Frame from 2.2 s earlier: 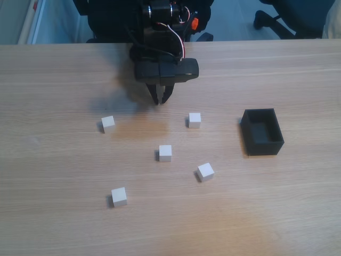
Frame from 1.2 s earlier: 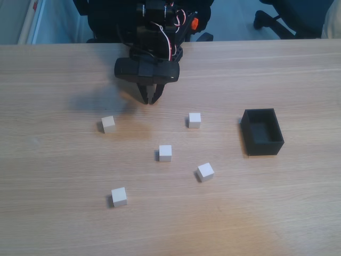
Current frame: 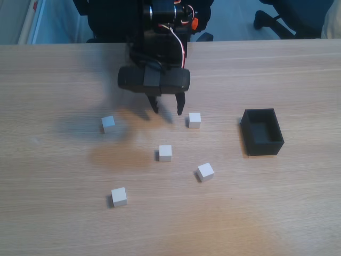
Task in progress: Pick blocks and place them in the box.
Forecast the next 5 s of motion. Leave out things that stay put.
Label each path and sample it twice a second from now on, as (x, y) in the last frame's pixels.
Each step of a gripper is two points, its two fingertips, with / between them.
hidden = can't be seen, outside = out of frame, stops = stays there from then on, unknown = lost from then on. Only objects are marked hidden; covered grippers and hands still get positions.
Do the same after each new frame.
white cube: (165, 153) (165, 155) (165, 156) (165, 157) (164, 157) (161, 160) (188, 144) (223, 124) (260, 113) (258, 126) (258, 133)
gripper: (161, 116)/(177, 117) (163, 140)/(180, 142) (161, 153)/(177, 155) (158, 158)/(174, 159) (158, 162)/(173, 164) (156, 163)/(167, 164) (157, 158)/(165, 158) (218, 129)/(225, 127) (255, 116)/(263, 113) (255, 111)/(268, 106) (182, 111)/(199, 111)

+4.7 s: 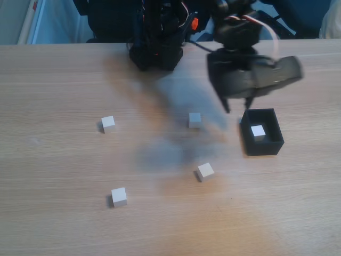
white cube: (194, 121) (194, 121) (194, 121) (194, 121) (191, 121) (199, 119) (244, 108) (252, 116) (260, 125) stops
gripper: (232, 113)/(244, 111) (174, 103)/(192, 105) (181, 108)/(200, 109) (190, 115)/(209, 115) (187, 123)/(206, 123) (186, 125)/(192, 125) (240, 114)/(246, 111) (261, 115)/(275, 109) (225, 118)/(233, 117) (165, 126)/(186, 127) (137, 131)/(159, 134)

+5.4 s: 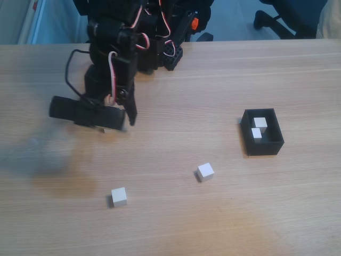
white cube: (109, 124) (109, 124) hidden hidden (154, 115) (213, 107) (251, 107) (265, 114) (260, 119) (260, 119) hidden
gripper: (108, 122)/(130, 127) (100, 120)/(122, 123) (98, 126)/(119, 129) (100, 123)/(106, 123) (132, 117)/(138, 117) (209, 114)/(214, 112) (252, 111)/(257, 107) (263, 110)/(273, 103) (221, 123)/(236, 118) (212, 147)/(233, 141) (201, 168)/(223, 163)

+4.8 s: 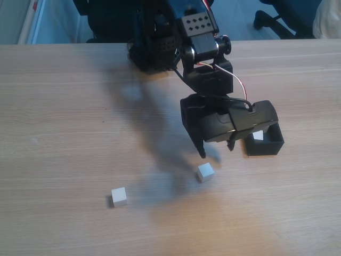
white cube: (206, 172) (206, 172) (205, 173) (210, 167) (248, 129) (269, 115) (270, 130) (269, 139) stops
gripper: (208, 161)/(229, 155) (195, 174)/(217, 169) (194, 179)/(213, 175) (200, 178)/(207, 176) (251, 130)/(257, 127) (267, 119)/(272, 116) (267, 125)/(279, 117) (210, 142)/(228, 138) (144, 150)/(175, 150) (111, 166)/(143, 168) (105, 180)/(137, 182)

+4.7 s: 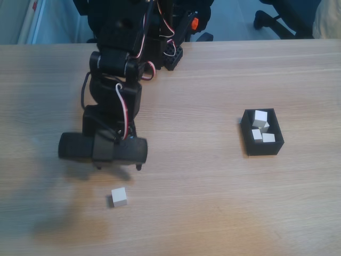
white cube: (119, 197) (119, 197) hidden hidden hidden (194, 154) (259, 124) (271, 128) (268, 135) stops
gripper: (103, 172)/(135, 175) (109, 185)/(141, 185) (106, 197)/(136, 197) (104, 203)/(123, 202) (117, 200)/(125, 199) (190, 155)/(198, 153) (266, 122)/(271, 118) (278, 124)/(284, 119) (262, 121)/(266, 119) (203, 104)/(203, 104) (165, 105)/(165, 105)

